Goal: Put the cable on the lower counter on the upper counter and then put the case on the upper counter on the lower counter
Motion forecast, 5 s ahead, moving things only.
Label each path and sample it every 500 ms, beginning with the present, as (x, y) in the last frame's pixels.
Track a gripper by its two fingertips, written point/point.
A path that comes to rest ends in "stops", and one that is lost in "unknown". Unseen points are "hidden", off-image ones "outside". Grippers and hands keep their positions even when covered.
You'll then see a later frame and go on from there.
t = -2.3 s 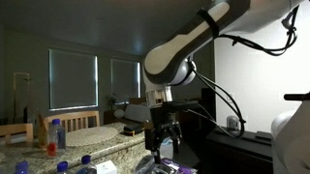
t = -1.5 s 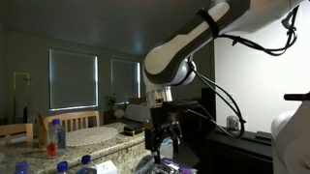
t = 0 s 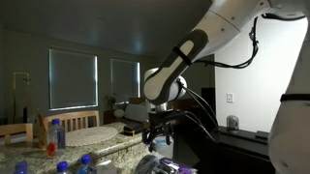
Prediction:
black cable in clear plastic bag: (147, 166) (147, 166) (147, 166) (145, 167) (143, 168) (142, 168) (141, 169) (140, 170) stops
gripper: (168, 145)/(151, 151) (166, 145)/(150, 152) (173, 153)/(156, 157) (172, 164)/(155, 165) (160, 164)/(142, 164) (154, 162)/(136, 161) outside outside outside (144, 165)/(143, 165) (141, 152)/(138, 152)

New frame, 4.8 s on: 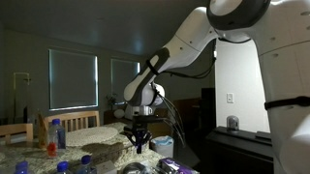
black cable in clear plastic bag: (139, 170) (139, 170) (139, 170) (138, 170) (137, 171) (137, 171) (137, 170) (136, 171) (135, 171) (135, 166) (135, 162)
gripper: (140, 153)/(138, 153) (145, 154)/(138, 156) (145, 165)/(130, 172) (138, 161)/(121, 165) outside (134, 171)/outside (136, 168)/outside outside outside outside outside

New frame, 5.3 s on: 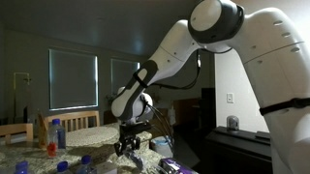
black cable in clear plastic bag: (135, 160) (134, 146) (133, 134) (126, 129) (106, 112) (97, 104) (98, 112) (94, 129) (89, 145) stops
gripper: (129, 159)/(128, 160) (129, 139)/(127, 140) (130, 134)/(128, 134) (122, 129)/(121, 129) (101, 108)/(99, 108) (91, 97)/(90, 97) (93, 100)/(90, 100) (102, 86)/(92, 89) (101, 70)/(87, 71) (100, 88)/(85, 89) (114, 100)/(99, 101)

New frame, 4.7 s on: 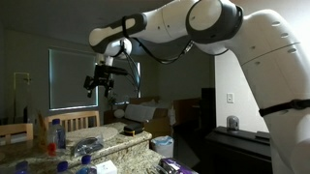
gripper: (106, 97)/(90, 97) (123, 96)/(109, 101) (136, 91)/(124, 99) (139, 89)/(125, 99) (133, 84)/(118, 93) (130, 81)/(114, 90) (150, 85)/(138, 94) (146, 88)/(134, 97) (142, 96)/(128, 105) (140, 99)/(126, 107) (147, 110)/(134, 119)

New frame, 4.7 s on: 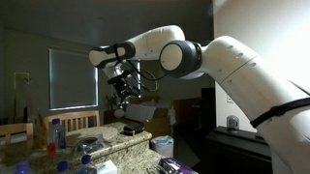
gripper: (141, 103)/(127, 111) (151, 112)/(138, 121) (153, 117)/(141, 127) (153, 125)/(140, 137) (149, 130)/(135, 140) (143, 133)/(127, 138) (140, 132)/(125, 134) (135, 132)/(119, 134) (136, 123)/(122, 125) (140, 120)/(128, 123) (141, 119)/(131, 119)

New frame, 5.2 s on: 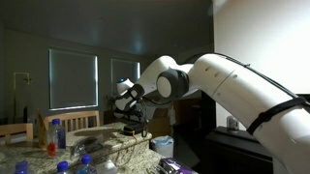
black case with yellow zipper: (134, 129) (135, 129) (135, 130) (135, 130) (135, 130) (136, 130) (139, 132) (141, 133) (145, 137) (149, 142) (153, 148)
gripper: (140, 120)/(130, 118) (142, 124)/(134, 122) (142, 121)/(132, 124) (143, 118)/(133, 123) (146, 121)/(136, 123) (147, 125)/(138, 128) (141, 126)/(131, 129) (146, 126)/(135, 132) (151, 127)/(140, 134) (152, 136)/(140, 145) (156, 140)/(144, 151)

